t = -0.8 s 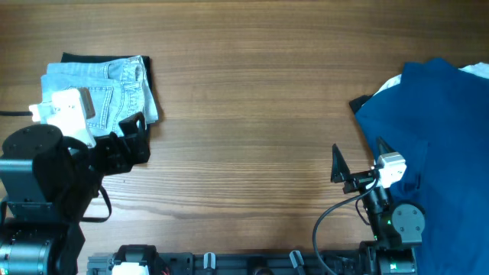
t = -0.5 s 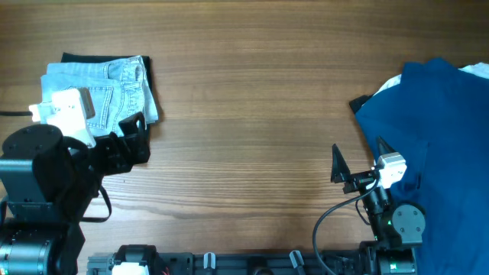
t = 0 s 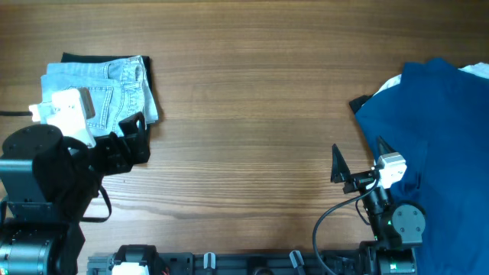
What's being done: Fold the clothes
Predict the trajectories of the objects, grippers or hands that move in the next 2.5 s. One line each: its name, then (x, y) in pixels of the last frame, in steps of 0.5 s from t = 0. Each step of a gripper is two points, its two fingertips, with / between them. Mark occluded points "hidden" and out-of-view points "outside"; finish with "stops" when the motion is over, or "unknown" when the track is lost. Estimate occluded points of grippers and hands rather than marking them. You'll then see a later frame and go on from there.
robot's left gripper: (90, 124)/(142, 116) (85, 102)/(137, 94) (120, 130)/(162, 130) (129, 146)/(168, 145) stops

